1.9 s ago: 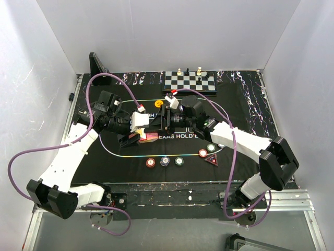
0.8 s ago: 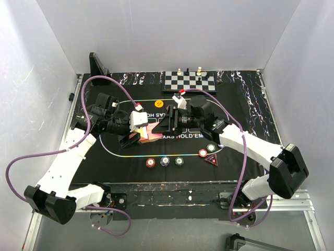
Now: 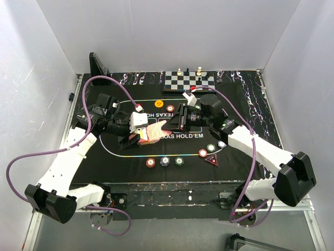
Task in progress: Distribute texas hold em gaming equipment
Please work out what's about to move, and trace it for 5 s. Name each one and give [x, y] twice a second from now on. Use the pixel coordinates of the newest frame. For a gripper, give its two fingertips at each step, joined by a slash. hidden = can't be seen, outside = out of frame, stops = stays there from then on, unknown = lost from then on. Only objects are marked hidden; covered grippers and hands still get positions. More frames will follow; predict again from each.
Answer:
red-backed playing card: [159, 130] [169, 123] [156, 111] [127, 116] hidden hidden hidden hidden hidden hidden hidden
robot's left gripper: [140, 133]/[141, 146] [139, 135]/[141, 148] [137, 137]/[138, 150] [137, 138]/[138, 150] [137, 138]/[139, 150] [137, 138]/[139, 150] [135, 140]/[138, 152] [139, 135]/[141, 147] [140, 132]/[142, 144] stops
robot's right gripper: [162, 127]/[163, 127] [173, 120]/[173, 120] [158, 106]/[158, 106] [130, 118]/[130, 118] [129, 117]/[135, 121] [131, 106]/[140, 111] [157, 106]/[167, 112] [157, 121]/[165, 124] [150, 128]/[159, 131] [148, 128]/[153, 131] [152, 129]/[155, 131]

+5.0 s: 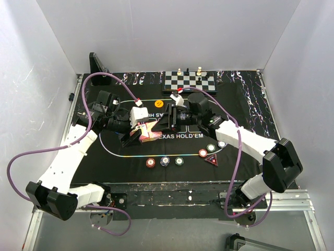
red-backed playing card: [152, 130] [157, 129] [161, 127] [175, 114] [184, 107] [189, 106] [190, 106] [190, 106] hidden [190, 106] [190, 106]
robot's right gripper: [152, 129]/[155, 131] [158, 127]/[160, 129] [163, 123]/[164, 124] [173, 117]/[173, 117] [189, 108]/[189, 108] [192, 104]/[192, 104] [194, 102]/[195, 103] [199, 102]/[207, 106] [174, 107]/[182, 113] [155, 128]/[163, 131] [153, 130]/[157, 132]

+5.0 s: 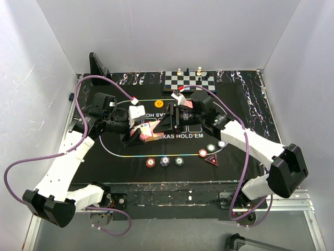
red-backed playing card: [154, 129] [159, 128] [166, 126] [184, 124] [191, 142] [191, 142] [190, 145] stops
robot's right gripper: [153, 130]/[157, 132] [159, 127]/[162, 130] [167, 124]/[167, 124] [191, 121]/[191, 121] [194, 141]/[194, 141] [194, 140]/[194, 140] [192, 141]/[202, 145] [189, 125]/[200, 129] [160, 125]/[168, 127] [151, 125]/[157, 128] [154, 131]/[157, 132]

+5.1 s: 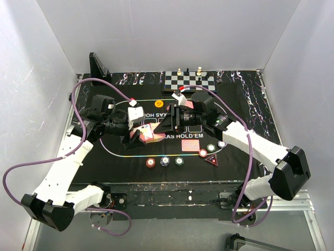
red-backed playing card: [155, 131] [159, 130] [166, 126] [177, 118] [162, 106] hidden hidden hidden hidden hidden hidden
robot's right gripper: [154, 131]/[157, 133] [160, 130]/[162, 132] [169, 128]/[170, 129] [182, 117]/[182, 117] [162, 106]/[162, 106] [134, 113]/[134, 113] [132, 113]/[139, 118] [140, 103]/[149, 109] [167, 97]/[175, 102] [157, 122]/[162, 125] [150, 129]/[156, 132]

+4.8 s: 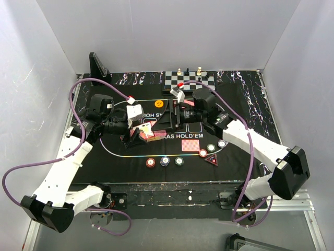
red-backed playing card: [155, 129] [156, 129] [158, 128] [163, 126] [178, 116] [190, 109] [193, 96] [193, 100] [194, 106] stops
robot's right gripper: [151, 128]/[157, 131] [152, 131]/[156, 133] [159, 129]/[161, 130] [167, 124]/[167, 124] [180, 118]/[180, 118] [194, 109]/[194, 109] [197, 95]/[197, 95] [198, 101]/[198, 101] [198, 106]/[203, 111] [198, 103]/[207, 111] [171, 115]/[177, 118]

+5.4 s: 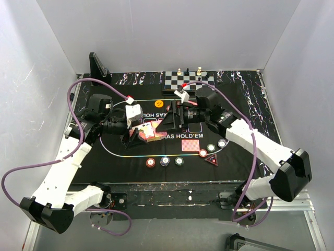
red-backed playing card: [156, 129] [157, 129] [163, 127] [169, 125] [184, 118] [188, 132] [191, 141] [191, 145] stops
robot's right gripper: [156, 129]/[163, 131] [154, 127]/[159, 130] [163, 126]/[164, 127] [173, 123]/[173, 124] [189, 115]/[189, 115] [193, 134]/[193, 134] [194, 139]/[194, 139] [196, 143]/[201, 145] [191, 127]/[198, 129] [181, 117]/[193, 120] [166, 117]/[174, 120]

